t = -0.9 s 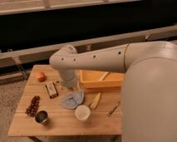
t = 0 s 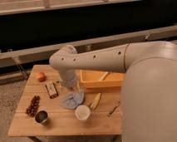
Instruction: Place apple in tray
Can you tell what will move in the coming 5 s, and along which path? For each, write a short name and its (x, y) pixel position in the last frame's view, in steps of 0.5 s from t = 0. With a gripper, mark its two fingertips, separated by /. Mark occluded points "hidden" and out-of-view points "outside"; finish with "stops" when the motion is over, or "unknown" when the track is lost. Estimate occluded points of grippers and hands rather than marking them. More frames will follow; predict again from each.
robot's right gripper: (62, 92)/(79, 90) (62, 92)/(79, 90) (62, 92)/(79, 90) (56, 90)/(73, 87) (40, 85)/(57, 80) (34, 84)/(49, 78) (36, 78)/(49, 74) (34, 75)/(47, 71) (32, 77)/(45, 73) (31, 79)/(44, 74) (35, 78)/(40, 76)

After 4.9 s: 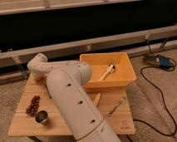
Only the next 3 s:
red apple: (40, 77) (47, 72) (55, 66) (62, 61) (75, 60) (87, 59) (93, 60)
robot's right gripper: (34, 78)/(41, 75) (39, 75)/(39, 74) (47, 67)/(48, 66) (62, 62)/(63, 61) (76, 60)/(77, 60) (82, 60)/(91, 61) (84, 58)/(99, 62)

